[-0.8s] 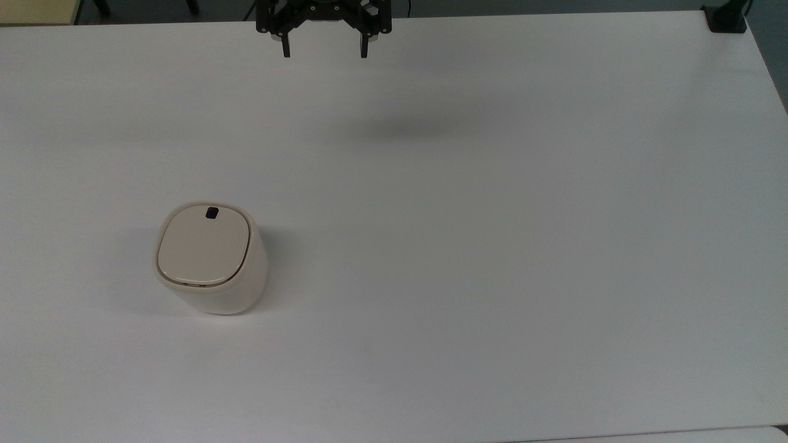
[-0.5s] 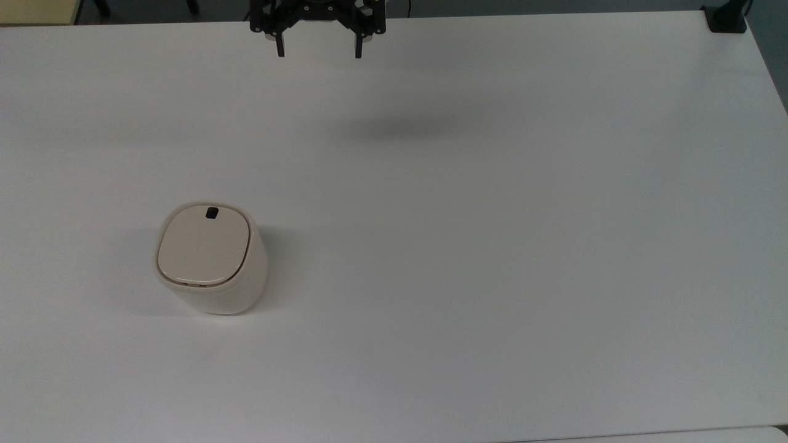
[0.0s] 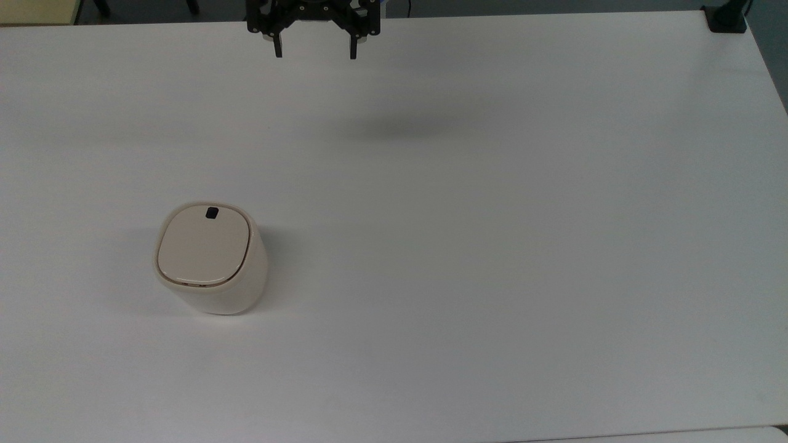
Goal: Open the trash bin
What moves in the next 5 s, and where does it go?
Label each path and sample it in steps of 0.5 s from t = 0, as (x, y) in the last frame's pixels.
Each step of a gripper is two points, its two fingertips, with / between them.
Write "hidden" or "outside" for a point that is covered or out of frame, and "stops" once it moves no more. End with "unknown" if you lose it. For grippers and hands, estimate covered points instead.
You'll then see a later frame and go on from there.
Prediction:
gripper: (283, 53)/(351, 54) (305, 60)/(330, 60) (312, 64)/(312, 64) (292, 98)/(293, 98) (277, 168)/(278, 168) (228, 190)/(229, 190) (212, 225)/(213, 226) (212, 230)/(213, 230) (210, 230)/(210, 230) (205, 230)/(206, 230) (261, 169)/(261, 169)

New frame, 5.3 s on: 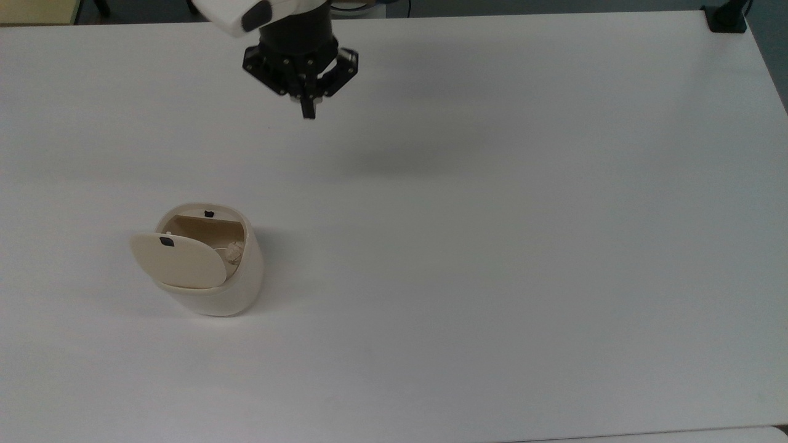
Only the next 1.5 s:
gripper: (309, 115)/(310, 115) (312, 68)/(321, 68) (277, 61)/(340, 62) unknown

